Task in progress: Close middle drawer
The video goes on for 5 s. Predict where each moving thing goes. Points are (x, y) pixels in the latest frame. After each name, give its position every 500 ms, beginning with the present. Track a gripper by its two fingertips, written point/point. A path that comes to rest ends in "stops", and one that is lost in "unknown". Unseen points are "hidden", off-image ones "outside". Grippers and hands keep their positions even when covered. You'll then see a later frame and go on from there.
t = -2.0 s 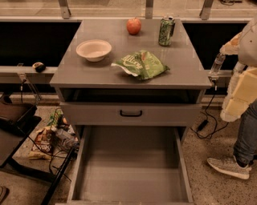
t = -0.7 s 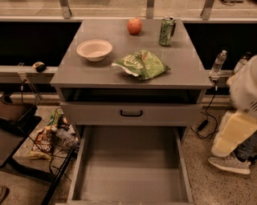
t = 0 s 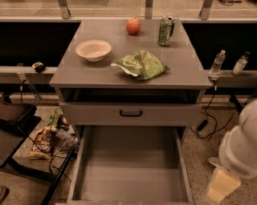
grey drawer with black handle: (130, 167) (130, 167) (130, 167) (130, 167) (130, 167) (130, 167) (130, 167) (130, 167) (130, 166) (130, 164) (130, 160)

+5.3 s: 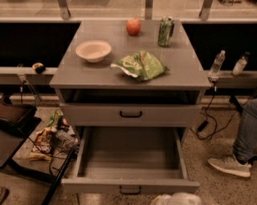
grey drawer with black handle: (130, 157) (130, 152) (131, 147) (131, 145) (131, 144) (131, 142) (131, 140) (131, 138) (131, 137) stops
robot gripper: (152, 203)/(157, 197) (147, 195)/(152, 188) (146, 192)/(152, 185) (146, 187)/(151, 180) (146, 181)/(150, 174) (146, 174)/(150, 168) (148, 167)/(151, 161) (149, 162)/(152, 156) (149, 161)/(152, 155) (147, 166)/(152, 152) (145, 175)/(154, 148)

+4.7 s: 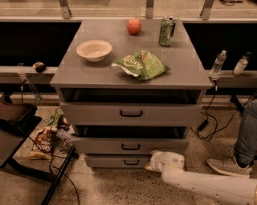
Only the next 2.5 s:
robot gripper: (146, 167)/(152, 152) (145, 174)/(154, 148) (145, 171)/(155, 148) (151, 165)/(155, 155) (159, 169)/(162, 165) (163, 172)/(166, 169)

